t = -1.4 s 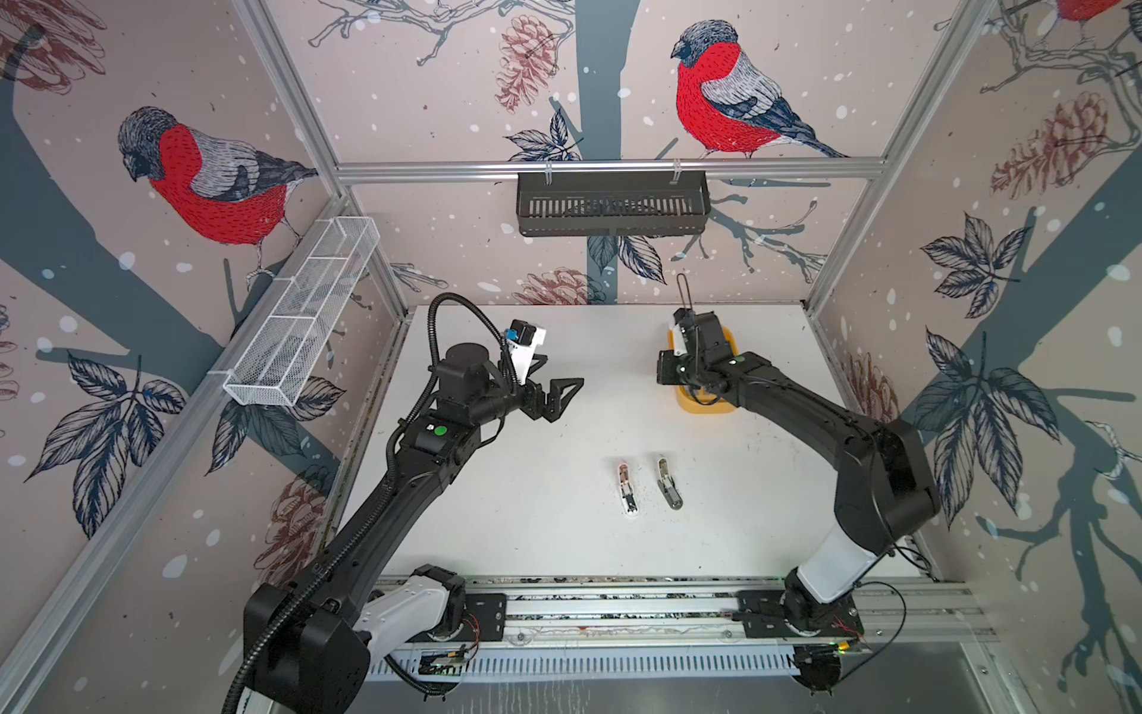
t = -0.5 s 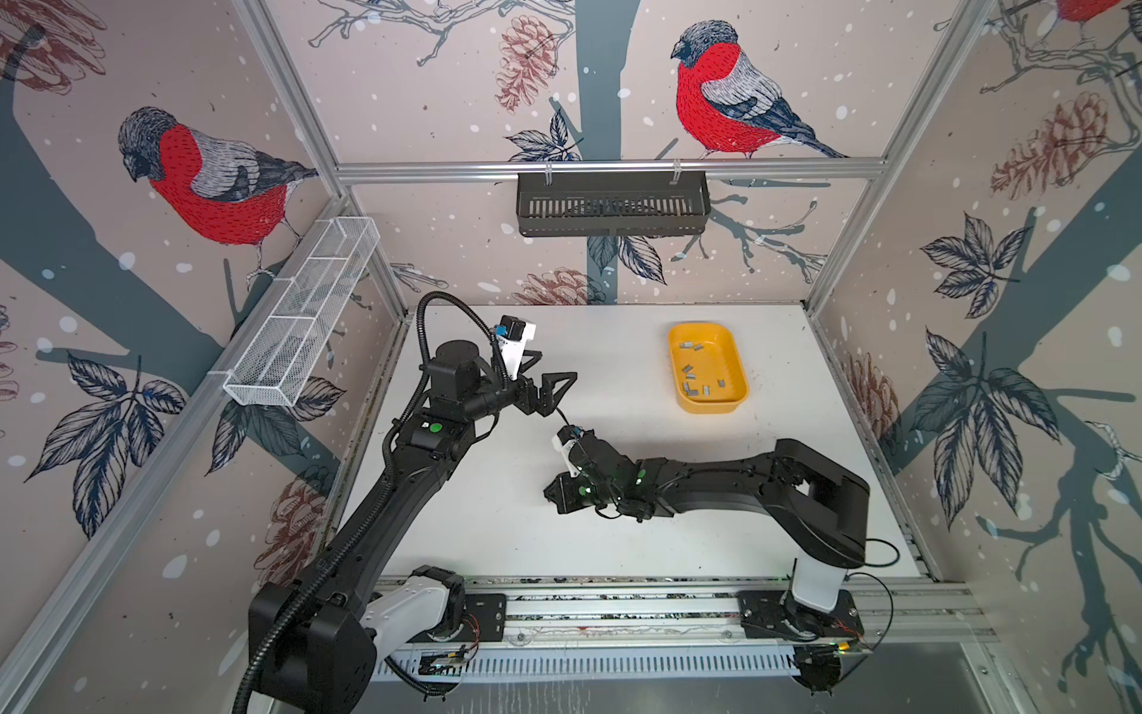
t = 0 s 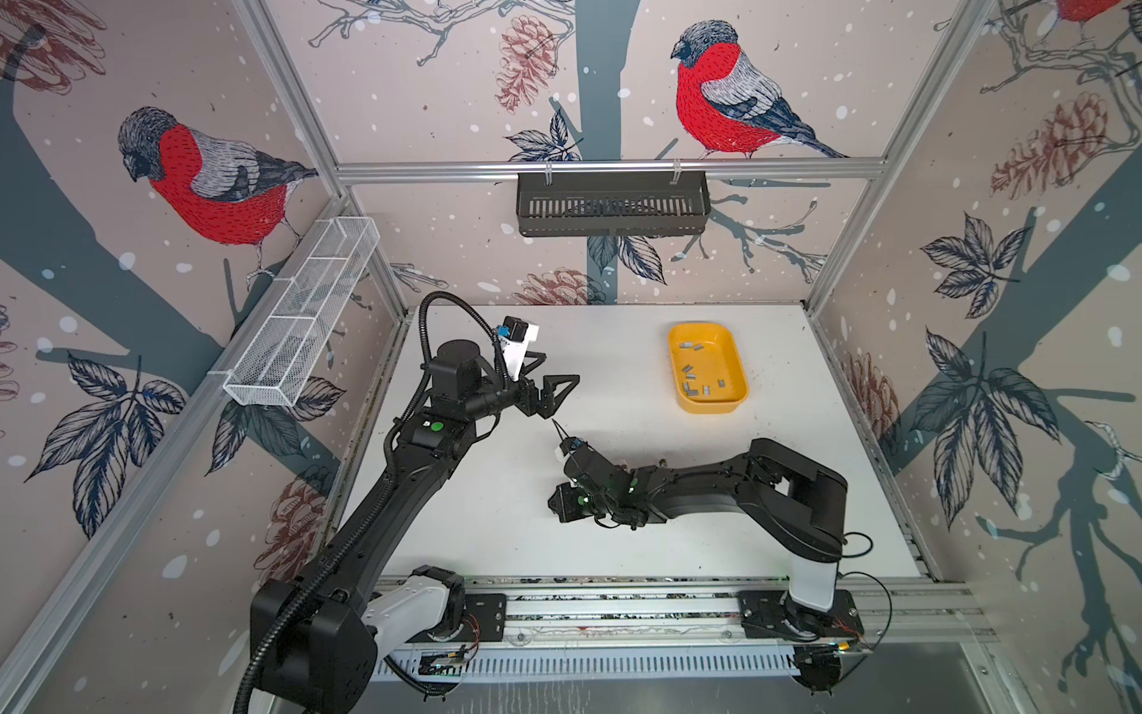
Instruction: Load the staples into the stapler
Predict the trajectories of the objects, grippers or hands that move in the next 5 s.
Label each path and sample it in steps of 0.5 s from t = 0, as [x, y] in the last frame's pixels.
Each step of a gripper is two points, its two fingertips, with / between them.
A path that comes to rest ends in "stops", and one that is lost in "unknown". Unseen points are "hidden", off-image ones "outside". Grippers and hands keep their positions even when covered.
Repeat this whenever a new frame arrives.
robot's left gripper: [546, 356]/[578, 378] [546, 357]/[578, 379] [549, 358]/[580, 379] [556, 378]/[592, 397] [537, 474]/[574, 471] [535, 516]/[557, 509] [546, 517]/[560, 513] stops
robot's right gripper: [548, 504]/[553, 503] [557, 501]/[563, 499] [567, 490]/[577, 484] [615, 483]/[635, 468] [652, 502]/[675, 476] [649, 516]/[671, 486] [653, 509]/[678, 480] stops

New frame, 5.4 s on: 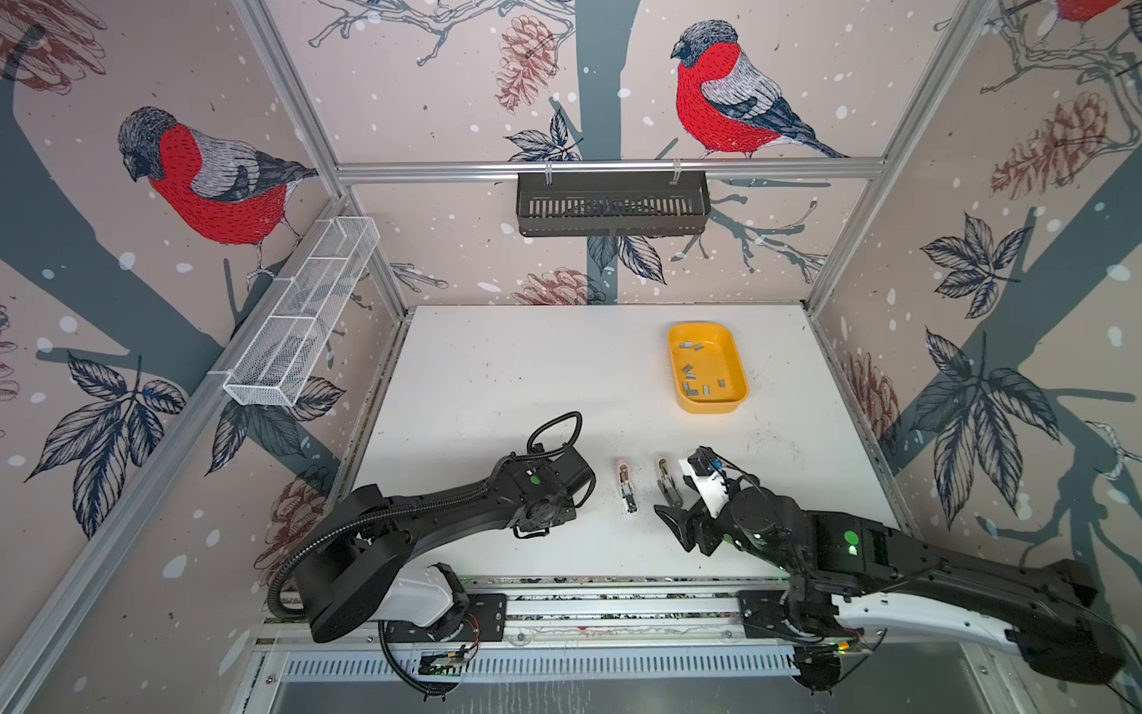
robot's left gripper: [548, 512]/[556, 510] [549, 514]/[556, 512] [545, 517]/[550, 516] [547, 513]/[551, 512] [551, 513]/[553, 512] [567, 466]/[569, 466] [619, 405]/[620, 405] [638, 394]/[638, 394] stops
robot's right gripper: [656, 508]/[683, 481] [656, 507]/[683, 480] [656, 507]/[683, 480] [656, 507]/[683, 480] [656, 507]/[683, 480] [660, 498]/[689, 474] [665, 448]/[691, 440] [669, 423]/[680, 417] [670, 409]/[674, 403] [665, 402]/[667, 395] [650, 398]/[650, 390]

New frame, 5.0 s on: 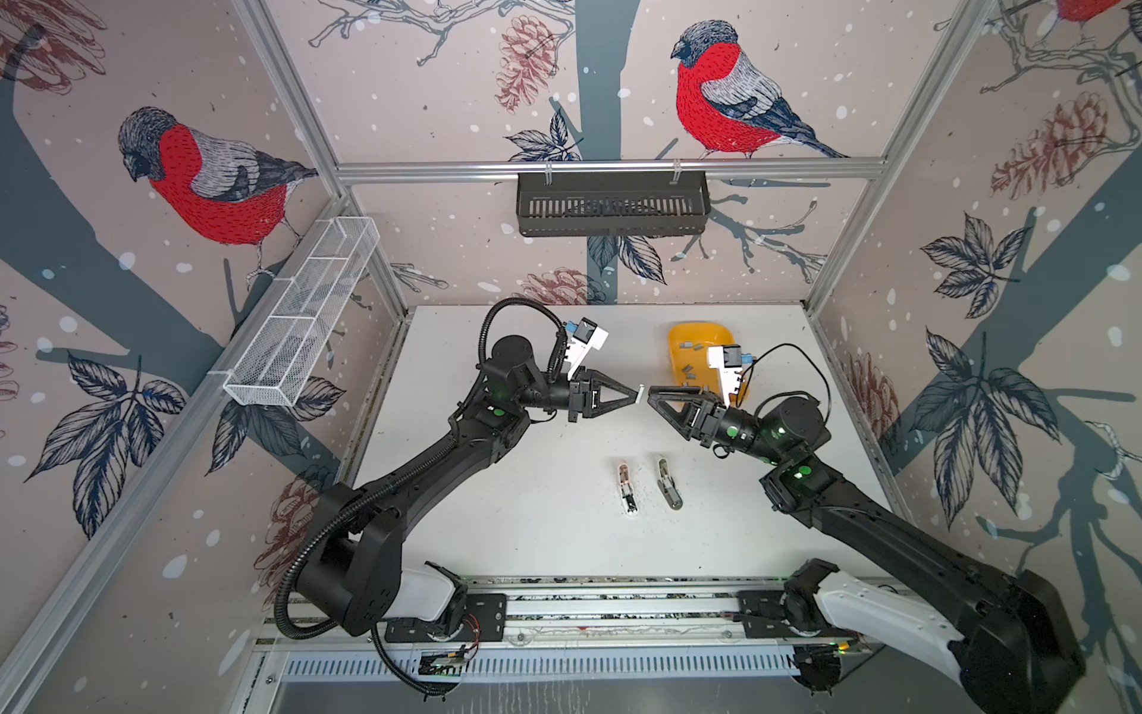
small metal staple strip: [641, 393] [641, 393] [639, 393] [639, 393] [639, 393] [639, 394] [653, 415] [680, 473] [699, 521] stops
robot's left gripper: [637, 397]/[637, 397] [638, 395]/[638, 396] [638, 394]/[638, 395] [638, 394]/[638, 395] [638, 394]/[638, 395] [638, 394]/[638, 395] [620, 371]/[625, 389] [594, 425]/[607, 462] [590, 452]/[612, 484] [622, 459]/[647, 494] [662, 390]/[683, 444]
robot's right gripper: [650, 398]/[650, 390] [644, 395]/[644, 388] [641, 388]/[641, 383] [639, 385]/[639, 381] [638, 384]/[638, 381] [638, 383]/[638, 381] [655, 390]/[656, 388] [649, 436]/[653, 433] [669, 441]/[677, 440] [697, 464]/[714, 464] [702, 495]/[721, 499]

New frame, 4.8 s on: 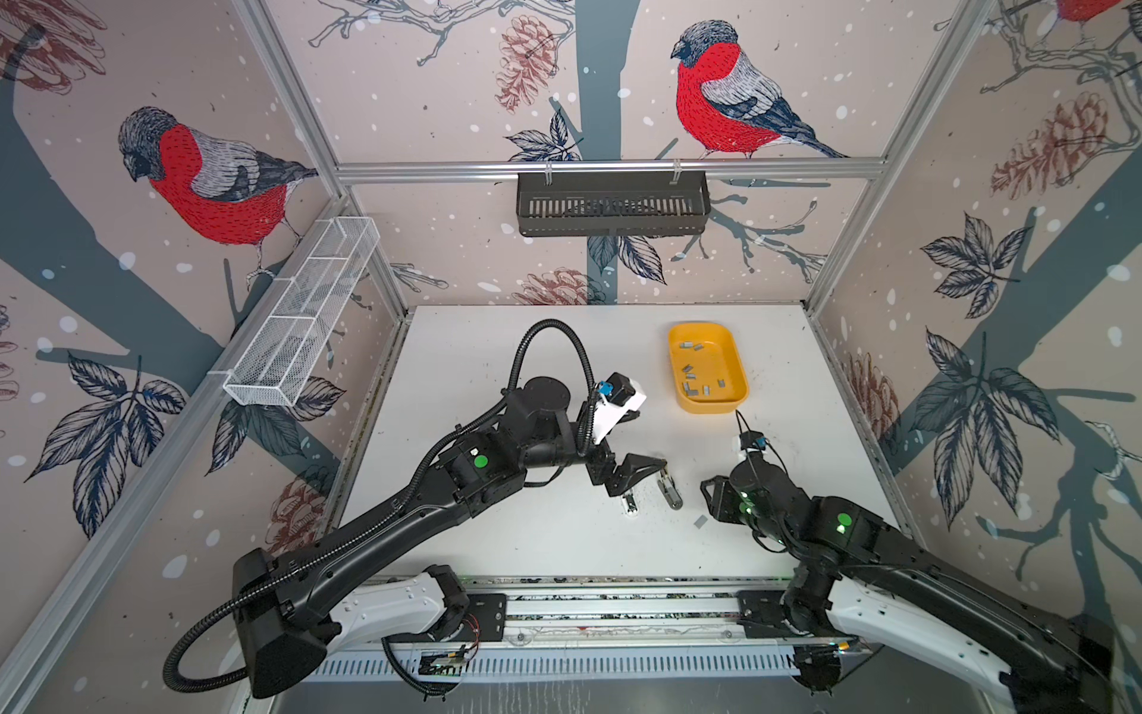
robot's left gripper: [640, 415]/[665, 463] [676, 388]/[689, 446] [655, 402]/[668, 453] [650, 396]/[665, 449] [652, 398]/[666, 449] stops
robot's right gripper: [701, 486]/[720, 489] [704, 501]/[724, 506] [702, 506]/[724, 512] [694, 516]/[716, 521] [691, 520]/[712, 526] [686, 518]/[706, 524] [687, 515]/[705, 518] stops

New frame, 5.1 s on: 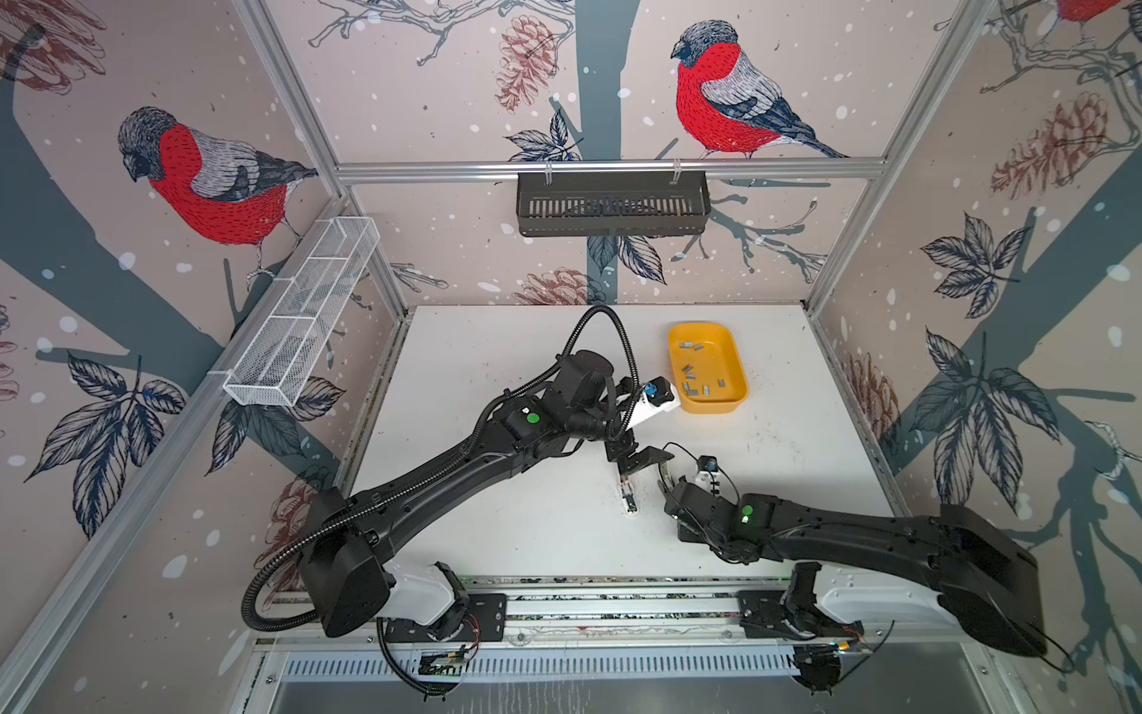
robot's left gripper: [658, 404]/[672, 456] [658, 405]/[672, 457] [659, 405]/[672, 457] [658, 404]/[672, 456] [622, 422]/[641, 474] [568, 467]/[594, 514] [558, 461]/[590, 500] stops
robot's right gripper: [683, 516]/[697, 517] [682, 516]/[692, 517] [682, 514]/[690, 514] [680, 514]/[686, 514] [672, 506]/[677, 506] [652, 497]/[657, 497] [636, 487]/[642, 486] [633, 486]/[638, 485] stops

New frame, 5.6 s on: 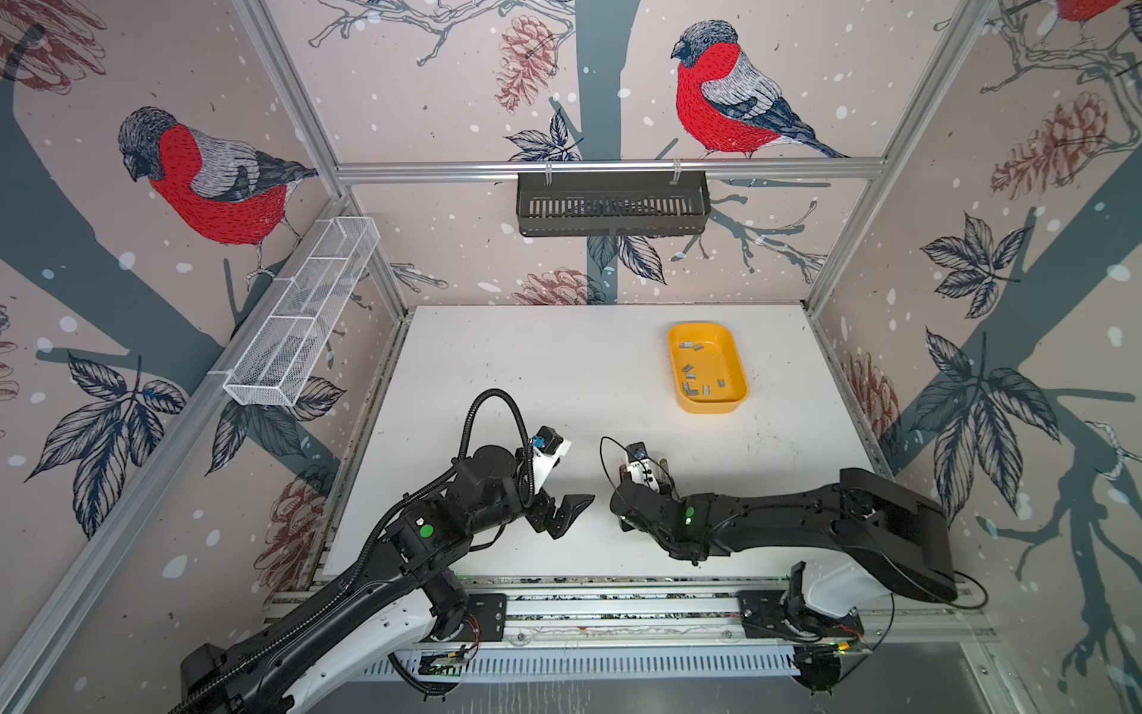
robot's left gripper: [560, 462]/[592, 498] [561, 463]/[593, 499] [561, 463]/[593, 499] [561, 462]/[593, 499] [561, 462]/[593, 499] [561, 462]/[593, 499] [561, 462]/[593, 499] [561, 462]/[593, 499] [561, 463]/[593, 499] [588, 418]/[623, 447] [620, 363]/[651, 389]
robot's right gripper: [624, 489]/[629, 487] [625, 489]/[630, 488] [625, 490]/[630, 489] [628, 493]/[632, 492] [629, 494]/[634, 493] [628, 494]/[636, 493] [629, 494]/[639, 492] [628, 489]/[640, 486] [637, 482]/[658, 478] [666, 490]/[688, 486] [681, 497]/[704, 495]

